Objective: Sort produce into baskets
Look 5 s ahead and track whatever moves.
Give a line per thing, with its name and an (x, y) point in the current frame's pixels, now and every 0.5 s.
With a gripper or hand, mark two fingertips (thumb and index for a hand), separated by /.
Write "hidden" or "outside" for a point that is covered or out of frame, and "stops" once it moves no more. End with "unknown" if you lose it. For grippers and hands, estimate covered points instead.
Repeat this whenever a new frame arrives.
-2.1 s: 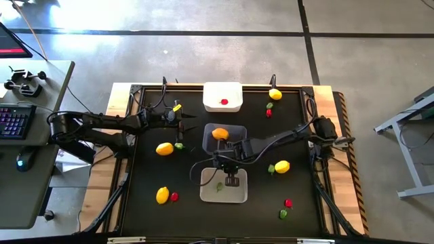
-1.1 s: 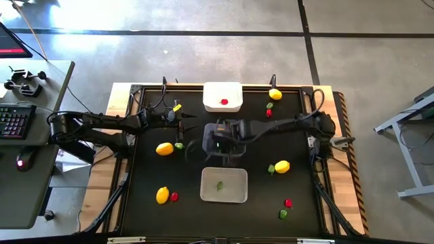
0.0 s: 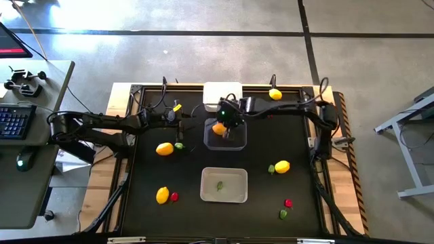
right gripper: (223, 128)/(224, 120) (226, 156)/(224, 148) (238, 180)/(234, 171) (253, 196)/(247, 187) (268, 204)/(261, 195) (282, 208)/(276, 198) (282, 204)/(276, 196) (270, 193)/(265, 186) (257, 182)/(254, 177) (238, 125)/(238, 119) (228, 100)/(229, 94)

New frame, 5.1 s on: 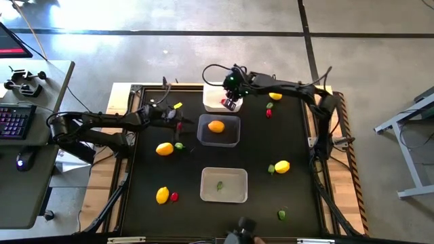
left gripper: (193, 132)/(195, 123) (191, 141)/(195, 132) (190, 150)/(196, 141) (191, 150)/(197, 140) (192, 150)/(198, 139) (187, 152)/(195, 142) (183, 152)/(193, 145) (180, 151)/(190, 146) (178, 148)/(188, 144) (184, 149)/(191, 145) (189, 151)/(195, 146)
right gripper: (226, 96)/(228, 90) (227, 98)/(230, 90) (228, 99)/(231, 90) (233, 107)/(235, 98) (237, 116)/(240, 106) (237, 120)/(240, 110) stops

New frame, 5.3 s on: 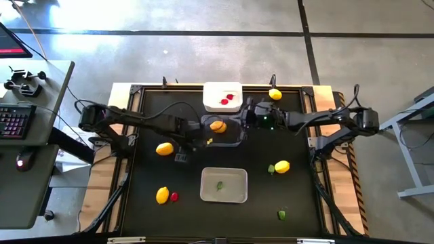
green pepper: (194, 148) (209, 159) (217, 171) (217, 179) (215, 178) (212, 175) stops
left gripper: (193, 151)/(197, 146) (207, 162)/(211, 156) (215, 174)/(219, 169) (216, 183)/(221, 176) (216, 181)/(222, 173) (210, 168)/(216, 159) (195, 149)/(199, 139) (195, 140)/(197, 133) (195, 131)/(195, 127) stops
right gripper: (235, 121)/(237, 112) (238, 116)/(240, 108) (238, 116)/(240, 108) (238, 116)/(240, 108) (238, 116)/(240, 108) (240, 115)/(242, 107) (248, 108)/(251, 98) (258, 104)/(263, 94) (269, 99)/(275, 89) (275, 100)/(281, 89) (277, 100)/(283, 90)

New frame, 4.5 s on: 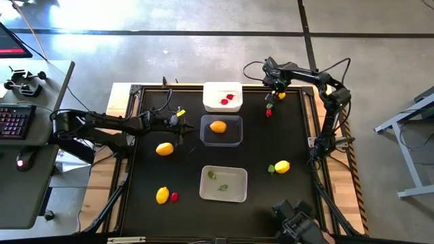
yellow lemon: (279, 95) (281, 95) (263, 107) (238, 125) (232, 130) stops
left gripper: (195, 131)/(195, 127) (195, 131)/(195, 127) (195, 131)/(195, 127) (195, 131)/(195, 127) (195, 129)/(196, 125) (192, 129)/(194, 122) (184, 131)/(187, 122) (181, 131)/(184, 122) (179, 130)/(182, 122) (190, 119)/(193, 111) (202, 107)/(204, 100)
right gripper: (275, 100)/(281, 89) (277, 100)/(283, 90) (260, 112)/(264, 101) (237, 130)/(237, 119) (231, 136)/(231, 124) (229, 133)/(229, 119) (237, 126)/(238, 113) (243, 123)/(244, 112) (247, 123)/(248, 111) (245, 120)/(247, 109) (244, 118)/(246, 107)

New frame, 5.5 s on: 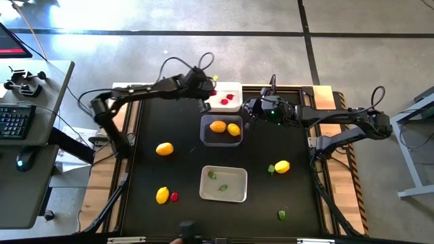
green pepper: hidden hidden hidden hidden hidden hidden hidden hidden hidden (235, 163) (229, 173)
left gripper: (213, 96)/(215, 89) (214, 96)/(216, 89) (214, 96)/(216, 88) (210, 97)/(214, 86) (201, 102)/(206, 92) (197, 114)/(200, 108) (192, 127)/(194, 124) (189, 129)/(190, 127) stops
right gripper: (243, 115)/(245, 104) (243, 115)/(245, 104) (243, 116)/(246, 105) (247, 119)/(249, 108) (257, 116)/(261, 104) (261, 113)/(265, 103) (266, 110)/(270, 103) (257, 115)/(260, 108) (246, 122)/(246, 116) (235, 166)/(233, 160) (229, 176)/(227, 171)
hand on the left: (184, 243)/(181, 239) (184, 237)/(184, 230) (183, 232)/(186, 223) (181, 236)/(182, 227) (176, 243)/(174, 239) outside outside outside outside outside outside

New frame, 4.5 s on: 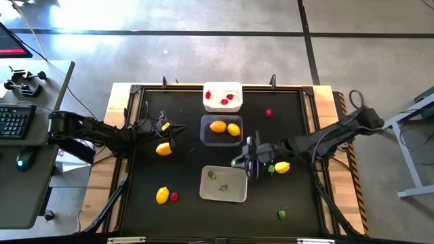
green pepper: (235, 163) (229, 173) (226, 178) stops
yellow lemon: (282, 167) (282, 167) (282, 167) (282, 167) (282, 167) (284, 167) (282, 169) hidden hidden (224, 131) (224, 134)
right gripper: (235, 166)/(233, 160) (229, 176)/(227, 171) (228, 180)/(224, 173) (237, 181)/(231, 171) (257, 180)/(250, 170) (278, 175)/(272, 164) (282, 174)/(277, 163) (264, 168)/(259, 158) (234, 144)/(232, 133) (224, 137)/(224, 126) (224, 140)/(224, 129)

